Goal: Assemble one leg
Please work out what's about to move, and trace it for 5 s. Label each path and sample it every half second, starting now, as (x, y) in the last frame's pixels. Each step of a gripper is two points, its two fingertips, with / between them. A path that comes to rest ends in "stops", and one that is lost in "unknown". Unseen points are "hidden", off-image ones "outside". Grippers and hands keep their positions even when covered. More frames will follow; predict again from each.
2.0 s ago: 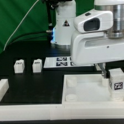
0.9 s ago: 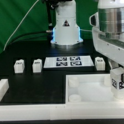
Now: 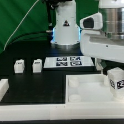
white table leg with tags: (117, 83) (117, 83) (117, 83) (114, 83) (115, 83) (117, 83) (118, 83) stops
white square tabletop: (93, 90) (93, 90) (93, 90) (89, 90) (90, 90) (92, 90) stops
gripper: (108, 75)/outside (101, 80)/outside (101, 81)/outside (108, 79)/(119, 77) (108, 79)/(120, 77) (112, 78)/outside (115, 76)/(123, 81) (112, 74)/outside (107, 76)/outside (105, 80)/outside (108, 80)/outside

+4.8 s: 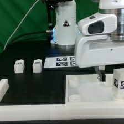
gripper: (105, 81)/outside (113, 80)/outside (113, 79)/outside (115, 78)/outside (116, 76)/outside (110, 75)/outside (106, 78)/outside (104, 81)/outside (110, 80)/(123, 78) (112, 80)/(123, 79) (116, 78)/outside

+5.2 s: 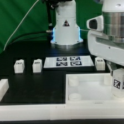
gripper: (118, 77)/outside (117, 76)/outside (111, 75)/outside (106, 78)/outside (106, 80)/outside (113, 79)/outside (114, 78)/outside (116, 77)/outside (119, 76)/outside (114, 75)/outside (107, 78)/outside

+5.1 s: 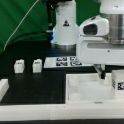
white table leg with tags: (119, 84) (119, 84) (118, 84) (117, 84) (118, 84) (119, 84) (118, 85) (118, 85) (118, 85) (117, 85) (116, 85)
gripper: (106, 78)/outside (104, 82)/outside (110, 81)/(123, 79) (111, 80)/(123, 80) (116, 78)/outside (117, 77)/(123, 83) (109, 75)/outside (104, 80)/outside (104, 83)/outside (110, 82)/(121, 80) (110, 81)/(122, 80)

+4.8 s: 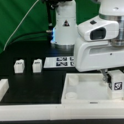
white table leg with tags: (116, 85) (117, 84) (118, 84) (119, 85) (119, 85) (119, 85) (119, 85) (119, 85) (118, 85) (114, 85) (108, 85)
white square tabletop: (91, 89) (91, 88) (92, 87) (93, 89) (93, 89) (93, 89) (93, 89) (93, 89) (92, 88) (89, 87) (85, 85)
gripper: (110, 82)/(121, 80) (111, 80)/(123, 81) (117, 78)/outside (118, 77)/outside (109, 76)/outside (106, 80)/outside (107, 83)/outside (111, 82)/(123, 79) (112, 81)/(123, 80) (113, 79)/outside (103, 78)/(112, 83)

